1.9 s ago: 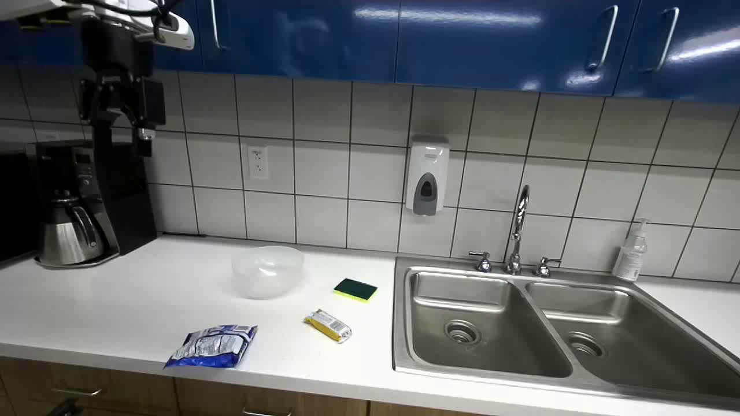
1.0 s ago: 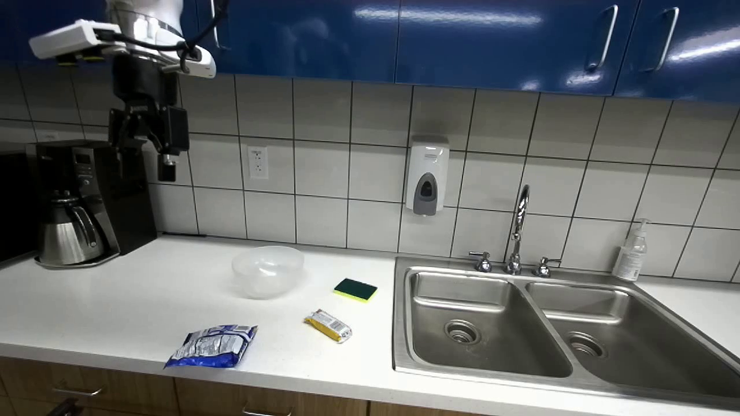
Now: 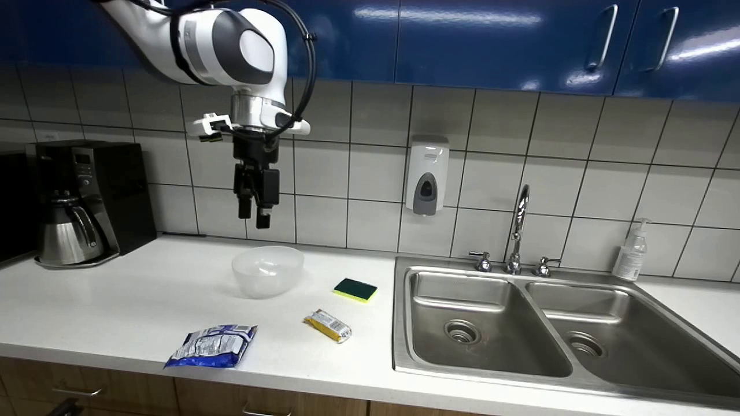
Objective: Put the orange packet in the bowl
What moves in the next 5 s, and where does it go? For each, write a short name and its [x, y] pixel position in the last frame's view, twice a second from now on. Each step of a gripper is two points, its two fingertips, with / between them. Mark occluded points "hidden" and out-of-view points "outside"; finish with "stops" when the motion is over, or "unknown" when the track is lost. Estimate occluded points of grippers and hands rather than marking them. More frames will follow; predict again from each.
gripper: [264, 228]/[244, 219] [281, 244]/[272, 233] [292, 263]/[292, 251] [307, 273]/[313, 260] [309, 285]/[321, 271] [311, 310]/[327, 296] [318, 324]/[335, 311] [327, 328]/[344, 314] [330, 331]/[345, 317] [324, 324]/[339, 309] [323, 325]/[339, 310]

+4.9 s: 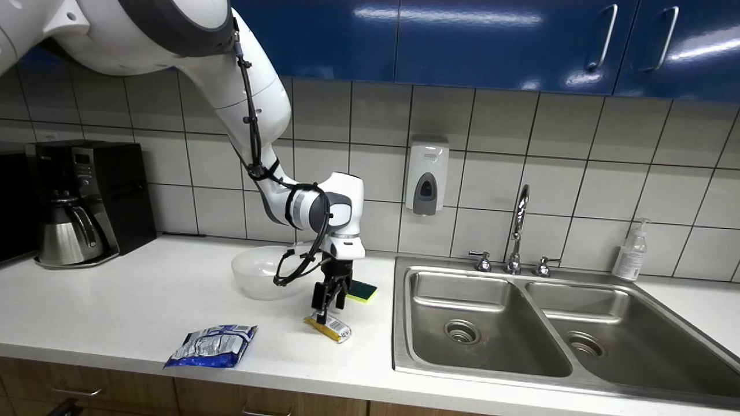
orange and silver snack packet: [328, 326] [328, 326] [328, 326] [329, 326] [332, 319] [334, 311] [334, 295] [327, 278] [311, 266] [296, 265] [284, 273]
gripper: [323, 324]/[339, 310] [326, 329]/[341, 313] [328, 333]/[342, 317] [328, 334]/[342, 318] [334, 331]/[341, 322] [337, 322]/[343, 314] [339, 308]/[343, 300] [334, 285]/[338, 277] [316, 274]/[318, 266] [300, 265]/[301, 257] [281, 262]/[281, 255]

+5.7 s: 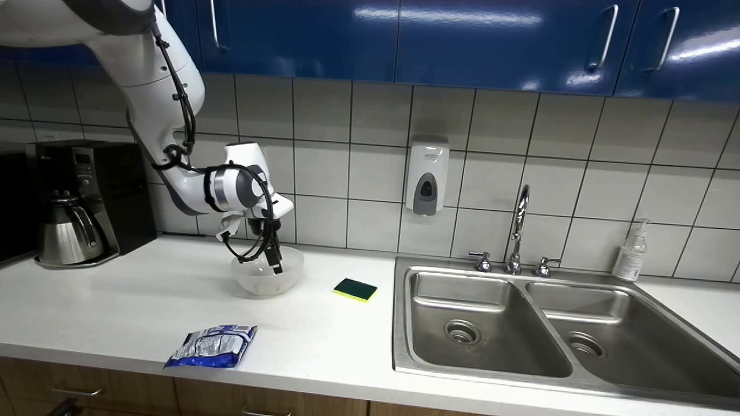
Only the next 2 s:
gripper: [280, 272]/[278, 261] [289, 267]/[286, 251] [292, 262]/[288, 246] [282, 283]/[276, 265] [259, 311]/[247, 293]

